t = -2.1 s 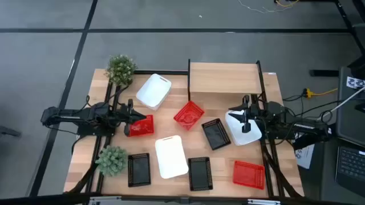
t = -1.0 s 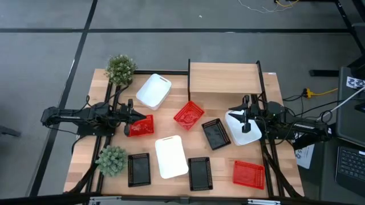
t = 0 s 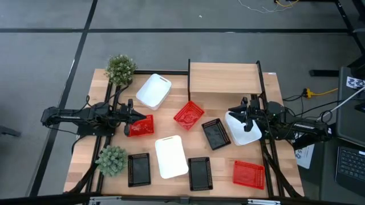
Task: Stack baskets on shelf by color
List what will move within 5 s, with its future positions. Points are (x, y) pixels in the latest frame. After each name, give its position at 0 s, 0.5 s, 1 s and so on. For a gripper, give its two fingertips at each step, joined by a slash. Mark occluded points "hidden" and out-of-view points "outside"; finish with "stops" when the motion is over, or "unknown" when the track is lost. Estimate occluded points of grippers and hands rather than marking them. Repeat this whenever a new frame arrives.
white plastic basket: (243, 126) (243, 126) (243, 126) (243, 126) (243, 126) (243, 126) (243, 126) (243, 122) (244, 115) (244, 93) (245, 62)
robot's left gripper: (146, 117)/(146, 117) (143, 108)/(143, 108) stops
robot's right gripper: (229, 113)/(228, 110) (230, 111)/(230, 108) (240, 118)/(237, 114) (243, 124)/(242, 121) (239, 139)/(240, 136) (241, 147)/(242, 144) (244, 145)/(244, 141) (243, 144)/(243, 143) (239, 145)/(239, 145) (229, 110)/(229, 110) (237, 81)/(237, 81)

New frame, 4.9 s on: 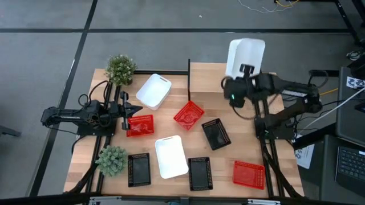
white plastic basket: (245, 60) (247, 69) (249, 74) stops
black plastic basket: (216, 134) (216, 134) (216, 134) (216, 134) (216, 134) (216, 134) (216, 133) (216, 131) (213, 129) (213, 116) (218, 86)
robot's right gripper: (235, 81)/(235, 81) (240, 87)/(240, 87) (243, 89)/(243, 89) (244, 89)/(244, 86) (230, 100)/(231, 96) (225, 141)/(224, 137) (223, 149)/(222, 145) (224, 145)/(223, 141) (220, 148)/(220, 148) (210, 119)/(210, 119) (221, 88)/(221, 88)

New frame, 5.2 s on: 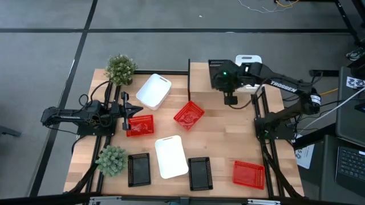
red plastic basket: (249, 174) (249, 174) (249, 174) (249, 174) (249, 174) (249, 166) (236, 145) (222, 128) (221, 127) (221, 126) (217, 122)
robot's right gripper: (220, 90)/(220, 90) (223, 89)/(223, 89) (227, 91)/(227, 87) (225, 103)/(226, 100) (246, 156)/(249, 152) (247, 172)/(249, 169) (226, 138)/(228, 135) (209, 133)/(210, 130) (204, 135)/(206, 132) (207, 132)/(209, 129) (207, 137)/(208, 137)

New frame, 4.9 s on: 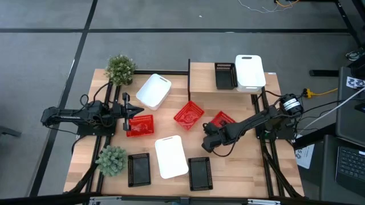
red plastic basket: (220, 125) (206, 111) (204, 84) (202, 74) stops
robot's right gripper: (209, 135)/(209, 135) (199, 126)/(199, 126) (197, 89)/(197, 89) (197, 90)/(197, 90) (198, 90)/(198, 87) (198, 91)/(199, 87) (183, 120)/(183, 115) (183, 127)/(184, 123) (179, 125)/(180, 122) (184, 127)/(186, 124) (187, 134)/(187, 134)

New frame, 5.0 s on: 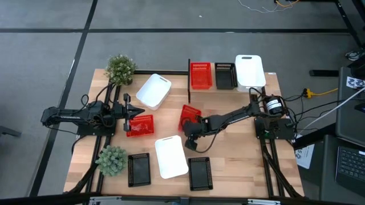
red plastic basket: (189, 119) (176, 112) (186, 98) (195, 83) (204, 69) (204, 72) stops
red plastic basket: (140, 125) (140, 125) (140, 125) (140, 125) (140, 125) (140, 125) (140, 125) (140, 125) (140, 125) (164, 121) (188, 117)
robot's left gripper: (144, 110)/(144, 110) (144, 110)/(144, 110) (145, 110)/(145, 110) (145, 110)/(145, 110) (145, 110)/(145, 110) (145, 110)/(145, 110) (145, 112)/(145, 112) (145, 117)/(145, 117) (156, 123)/(156, 123) (170, 119)/(170, 119) (149, 113)/(149, 113)
robot's right gripper: (187, 134)/(187, 134) (178, 127)/(178, 127) (193, 85)/(193, 85) (204, 82)/(204, 82) (206, 84)/(206, 84) (205, 85)/(206, 83) (208, 93)/(208, 91) (227, 109)/(227, 107) (239, 119)/(240, 116) (234, 115)/(234, 113) (206, 121)/(207, 118)

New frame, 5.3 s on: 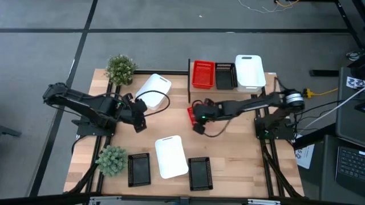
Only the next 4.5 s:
red plastic basket: (202, 114) (202, 113) (200, 113) (190, 117) (197, 83) (204, 64) (203, 72) stops
robot's left gripper: (145, 111)/(145, 111) (145, 110)/(145, 110) (145, 109)/(145, 109) (146, 110)/(146, 110) (146, 109)/(146, 109) (135, 102)/(135, 102) (136, 105)/(136, 105) (137, 105)/(137, 105) (138, 111)/(138, 111) (145, 147)/(145, 147)
robot's right gripper: (194, 118)/(195, 116) (188, 116)/(190, 114) (193, 121)/(195, 119) (191, 141)/(191, 141) (192, 104)/(192, 104) (208, 75)/(208, 75) (207, 83)/(207, 83) (207, 85)/(207, 83) (209, 90)/(210, 86) (226, 107)/(226, 103)

